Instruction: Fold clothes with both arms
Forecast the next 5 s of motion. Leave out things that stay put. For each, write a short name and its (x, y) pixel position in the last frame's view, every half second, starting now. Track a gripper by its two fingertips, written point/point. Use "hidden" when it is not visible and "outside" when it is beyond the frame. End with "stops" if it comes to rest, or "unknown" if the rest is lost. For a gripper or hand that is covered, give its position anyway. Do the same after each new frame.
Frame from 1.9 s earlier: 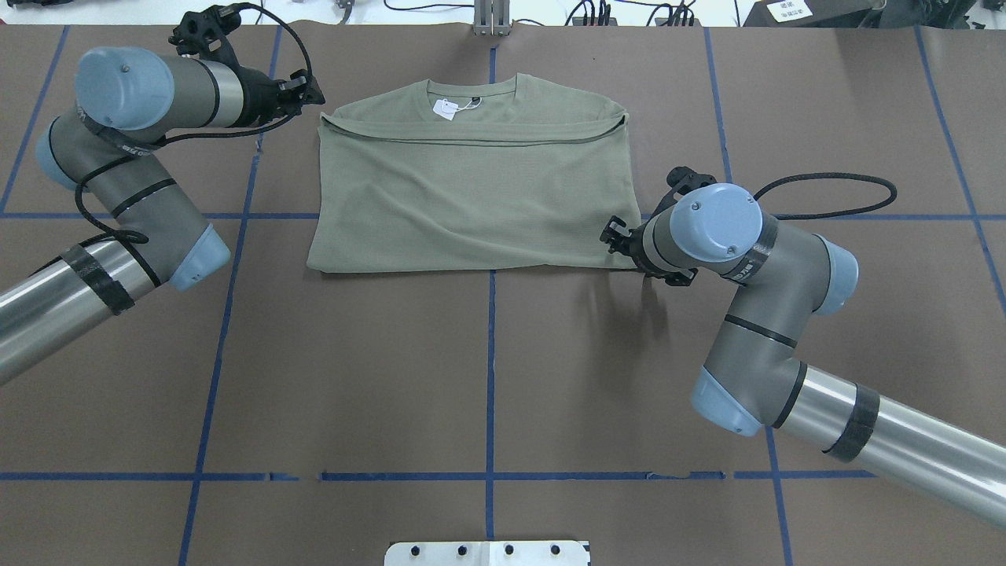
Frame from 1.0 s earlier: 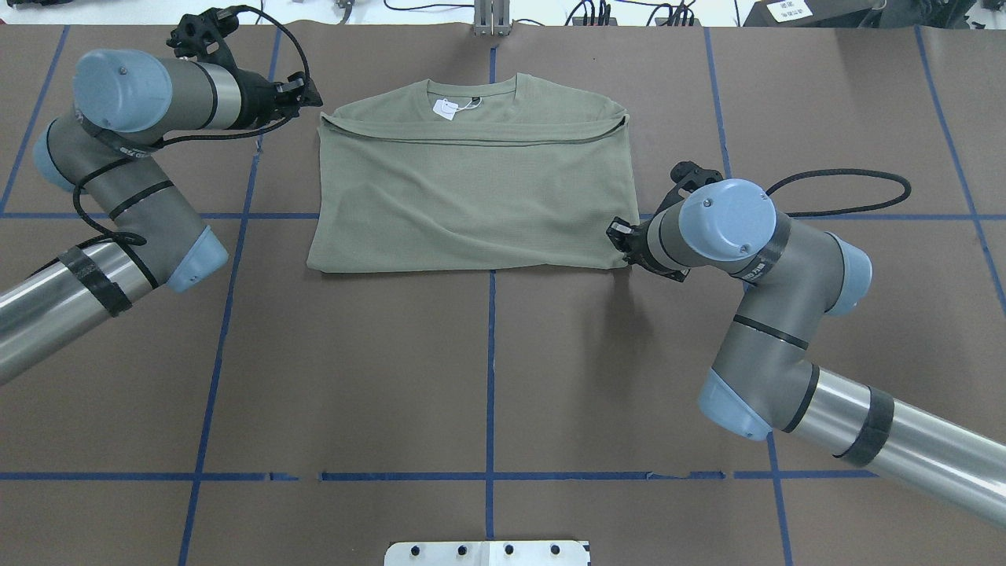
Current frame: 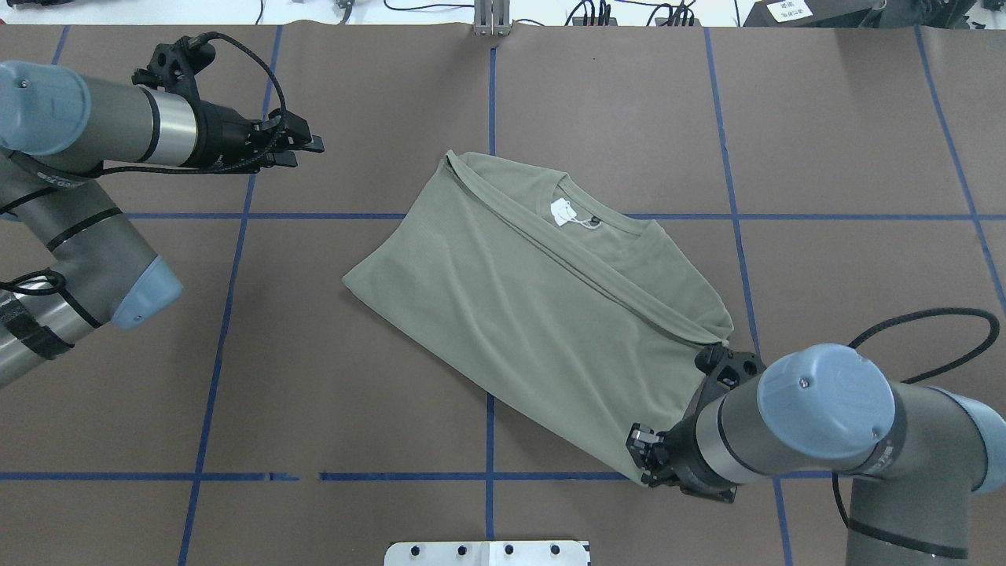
olive green T-shirt: (547, 307) (564, 369) (564, 369) (564, 369) (564, 369) (564, 369) (561, 368) (533, 340) (495, 287) (479, 261) (479, 261)
robot's left gripper: (297, 160)/(321, 148) (302, 205)/(328, 187) (323, 254)/(351, 234) (363, 315)/(393, 296) (370, 334)/(400, 316) (366, 334)/(391, 319) (370, 318)/(370, 318) (357, 243)/(358, 242) (386, 111)/(387, 110) (391, 89)/(398, 84) (338, 151)/(364, 133)
robot's right gripper: (647, 475)/(650, 476) outside (634, 506)/(696, 545) (632, 373)/(690, 420) (629, 345)/(685, 389) (630, 344)/(686, 388) (630, 344)/(685, 388) (628, 337)/(683, 381) (622, 310)/(675, 353) (622, 302)/(674, 344) (584, 337)/(646, 357)

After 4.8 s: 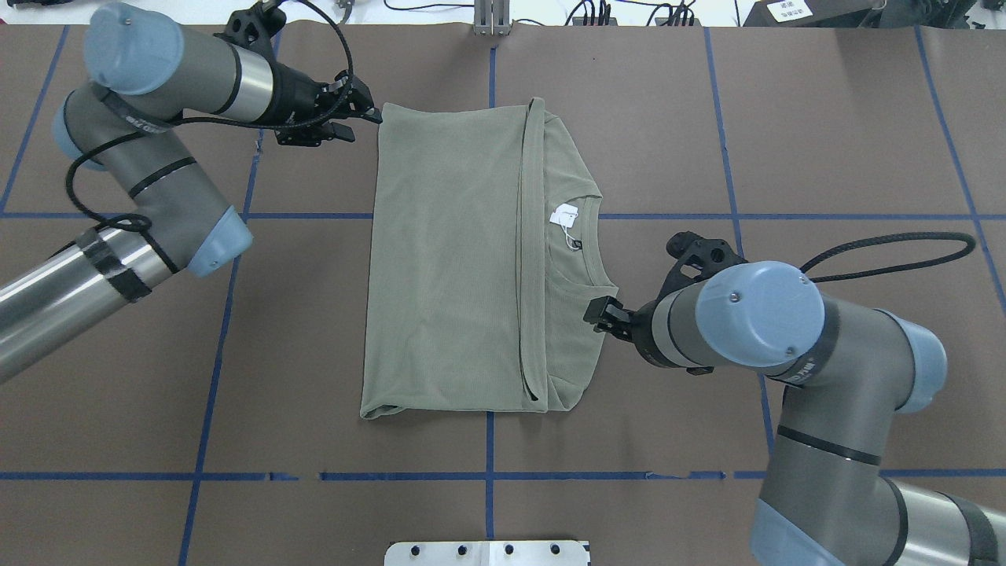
robot's left gripper: (354, 135)/(379, 118) (320, 169)/(346, 152) (312, 175)/(338, 158) (311, 176)/(338, 159) (309, 178)/(336, 160) (305, 181)/(332, 164) (304, 184)/(330, 166) stops
robot's right gripper: (601, 325)/(659, 354) (548, 357)/(611, 359) (519, 361)/(579, 352) (508, 360)/(568, 349) (515, 370)/(574, 358) (520, 379)/(579, 367) (523, 384)/(581, 372) (534, 388)/(592, 375) (626, 406)/(687, 385) (597, 385)/(658, 362) (521, 329)/(577, 308)

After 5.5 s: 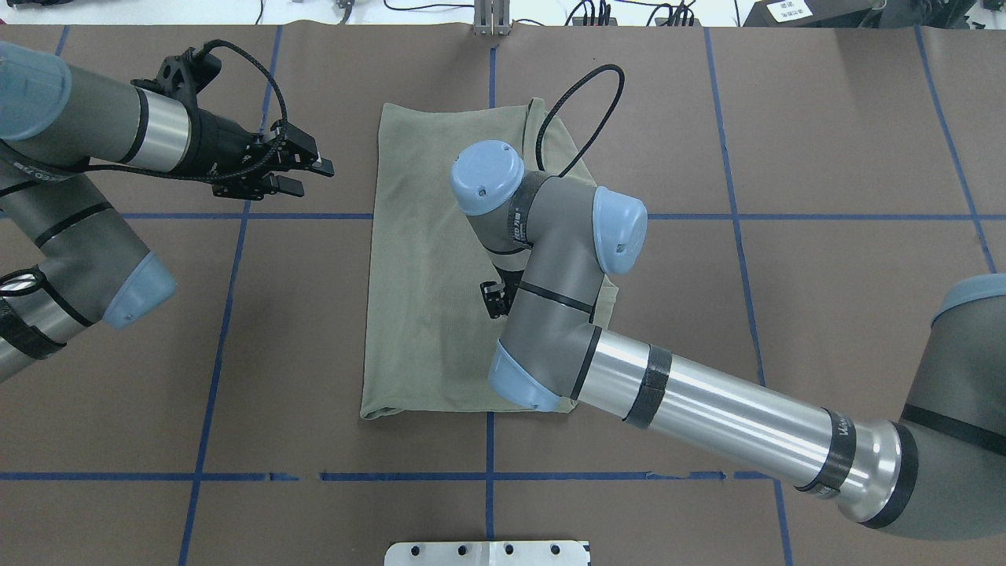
robot's right gripper: (519, 318)/(572, 298) (553, 302)/(606, 282) (624, 302)/(678, 277) (553, 246)/(607, 225) (534, 234)/(586, 216) (536, 236)/(587, 219) (554, 231)/(605, 214) (599, 212)/(653, 194) (572, 235)/(631, 232) (553, 291)/(609, 316) (543, 345)/(588, 387)

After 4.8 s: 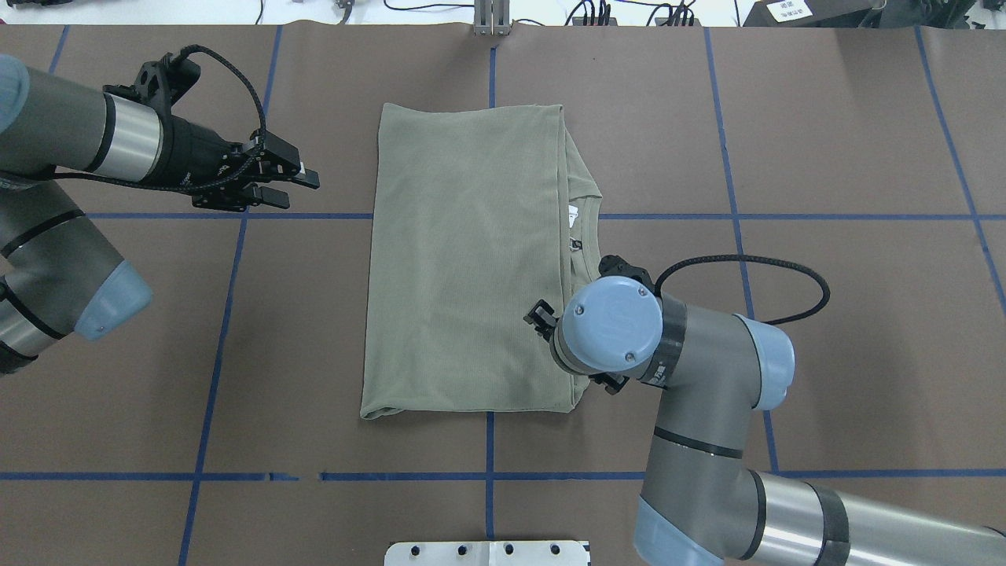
robot's left gripper: (290, 201)/(318, 183) (288, 202)/(316, 184) (289, 202)/(316, 183) (289, 200)/(317, 182) (290, 198)/(317, 178) (322, 264)/(345, 237) (362, 379)/(386, 352) (366, 417)/(391, 391) (373, 430)/(396, 407) (383, 438)/(399, 422) (393, 431)/(394, 430)
robot's right gripper: (546, 328)/(594, 366) (543, 362)/(585, 403) (553, 369)/(589, 404) (571, 385)/(576, 390) (571, 380)/(573, 381) (584, 382)/(586, 384) stops

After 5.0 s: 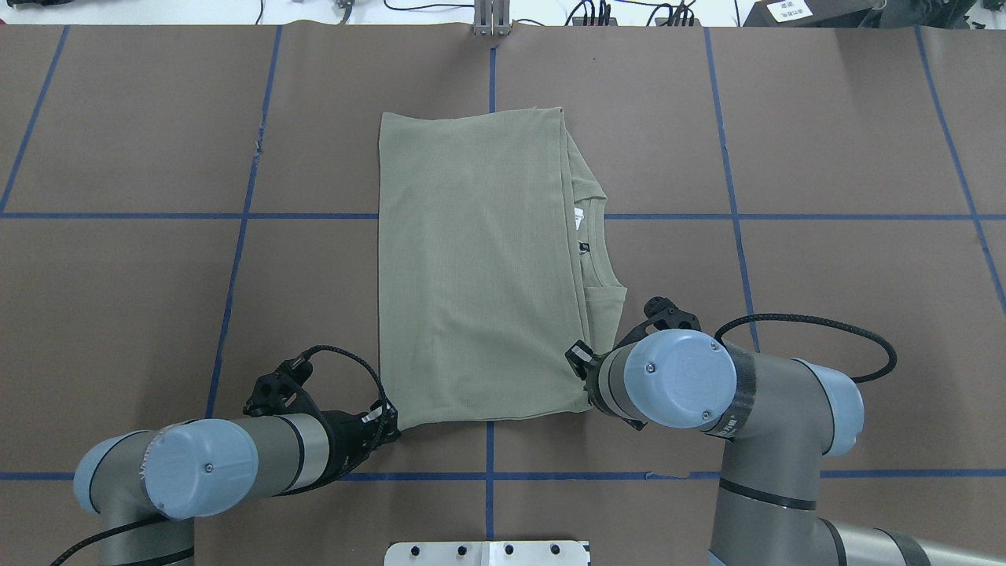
olive green T-shirt: (490, 269) (491, 289) (492, 333) (491, 313) (497, 279) (497, 261) (494, 254) stops
robot's left gripper: (393, 431)/(394, 430) (381, 448)/(382, 447) (389, 504)/(390, 503) (392, 455)/(393, 454) (393, 312)/(394, 311) (378, 225)/(379, 224) (378, 195)/(379, 194) (375, 177)/(377, 176) (336, 136)/(352, 127) (280, 126)/(303, 119) (136, 103)/(160, 108)
robot's right gripper: (591, 386)/(593, 387) (591, 394)/(593, 396) (590, 449)/(591, 451) (600, 389)/(602, 391) (598, 262)/(600, 264) (574, 201)/(575, 203) (564, 173)/(566, 174) (565, 165)/(567, 168) (589, 108)/(623, 131) (682, 89)/(732, 111) (838, 80)/(896, 87)

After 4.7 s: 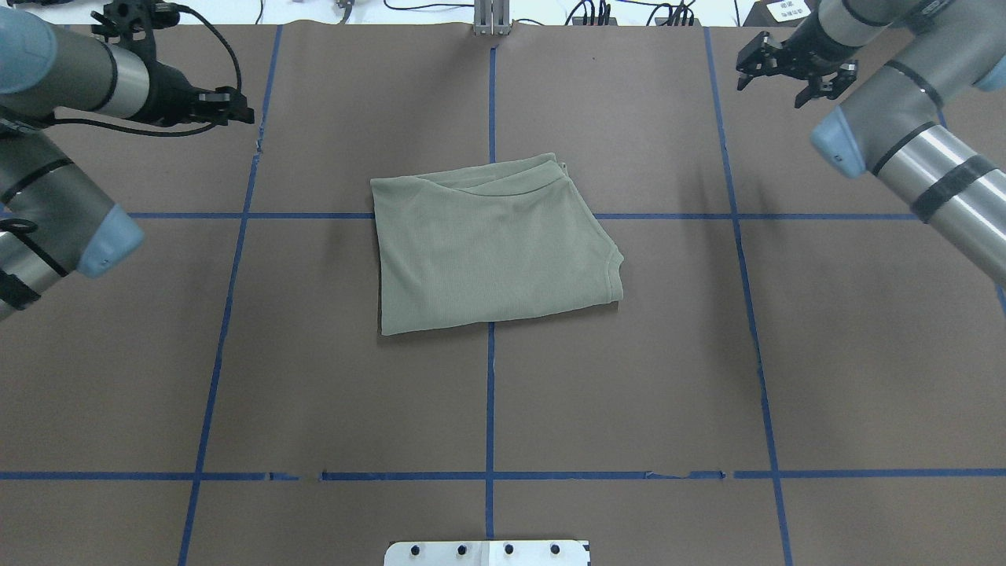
robot's left gripper: (228, 119)/(253, 117) (71, 86)/(96, 94) outside outside outside outside outside outside outside outside outside
robot's right gripper: (740, 88)/(792, 104) (903, 79)/(966, 81) (999, 115)/outside outside outside outside outside stops

